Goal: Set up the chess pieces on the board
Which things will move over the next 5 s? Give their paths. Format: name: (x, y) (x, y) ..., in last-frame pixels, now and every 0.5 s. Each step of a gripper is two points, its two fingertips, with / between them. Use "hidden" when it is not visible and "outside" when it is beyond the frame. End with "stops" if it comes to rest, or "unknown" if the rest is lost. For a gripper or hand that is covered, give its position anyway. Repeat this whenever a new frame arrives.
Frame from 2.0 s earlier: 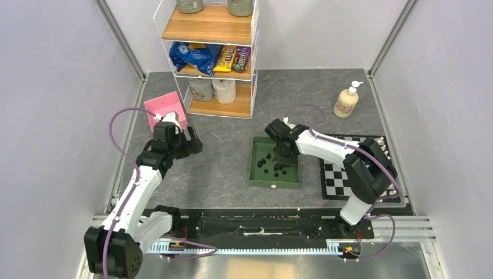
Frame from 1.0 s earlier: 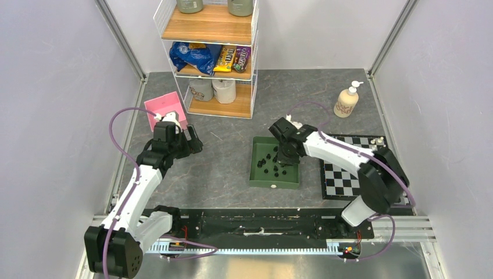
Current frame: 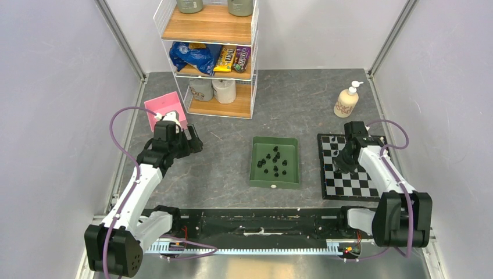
robot's right gripper: (338, 170)/(338, 170) (338, 167)/(339, 167) (338, 165)/(340, 167) (336, 156)/(343, 161) (297, 142)/(305, 144) (270, 153)/(278, 153) (277, 164)/(285, 164) (264, 166)/(271, 165) (262, 170)/(268, 169) stops

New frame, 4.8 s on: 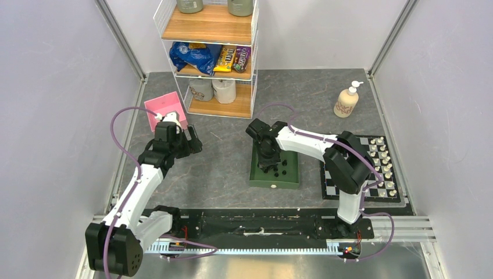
black chess pawn: (266, 171) (266, 171) hidden hidden (338, 173) stops
robot's right gripper: (264, 170)/(267, 169) (266, 170)/(266, 170) (275, 156)/(275, 156) (327, 169)/(327, 169) (339, 174)/(339, 174) (339, 174)/(339, 174) (337, 172)/(340, 175) (319, 150)/(328, 154) (284, 162)/(292, 163) (281, 167)/(287, 167) (280, 168)/(286, 168)

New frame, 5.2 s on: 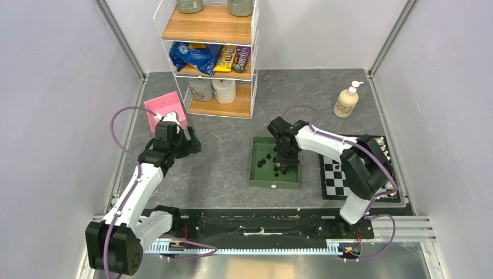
black chess pawn: (284, 172) (284, 172) (284, 172) hidden (332, 181) (338, 181) stops
robot's right gripper: (281, 170)/(286, 170) (282, 171)/(286, 171) (286, 171)/(286, 171) (310, 161)/(310, 161) (331, 183)/(332, 183) (340, 182)/(340, 182) (340, 181)/(340, 182) (338, 180)/(338, 181) (338, 181)/(338, 181) (338, 181)/(340, 182) (337, 170)/(344, 178)

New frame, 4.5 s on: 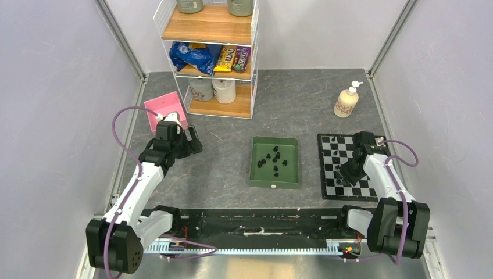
robot's left gripper: (181, 150)/(201, 145) (181, 150)/(201, 145) (181, 150)/(201, 145) (178, 149)/(198, 143) (169, 153)/(190, 148) (165, 151)/(186, 145) (167, 152)/(188, 145) (169, 153)/(190, 146) (170, 153)/(191, 146) stops
robot's right gripper: (338, 181)/(340, 183) (337, 169)/(345, 177) (307, 144)/(317, 149) (282, 153)/(293, 154) (282, 158)/(292, 159) (276, 165)/(286, 165) (270, 170)/(280, 170) (273, 176)/(282, 175) (276, 175)/(278, 174) (279, 169)/(280, 169) (292, 166)/(294, 166)

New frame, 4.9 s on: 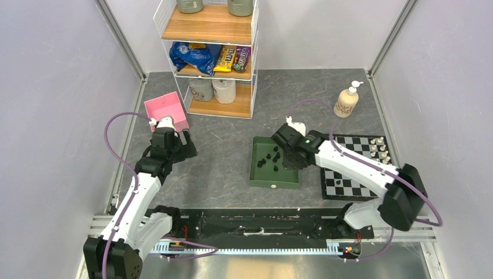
robot's right gripper: (289, 167)/(291, 167) (332, 177)/(333, 178) (340, 184)/(341, 185) (340, 188)/(341, 189) (341, 189)/(342, 189) (340, 189)/(341, 190) (338, 188)/(341, 191) (339, 185)/(343, 190) (328, 161)/(334, 167) (283, 151)/(291, 152) (267, 147)/(275, 146)

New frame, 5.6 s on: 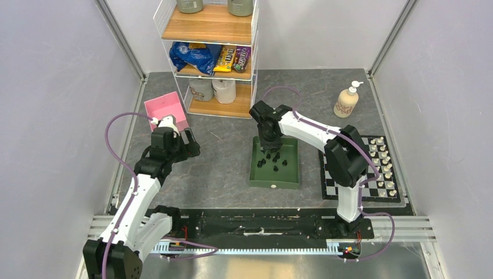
black chess rook: (268, 156) (268, 156) (268, 156) (268, 156) hidden hidden (326, 135) stops
robot's right gripper: (265, 152)/(271, 151) (266, 154)/(270, 154) (267, 154)/(271, 154) (268, 155)/(270, 155) (272, 142)/(273, 141) (323, 129)/(324, 129) (326, 135)/(327, 136) stops

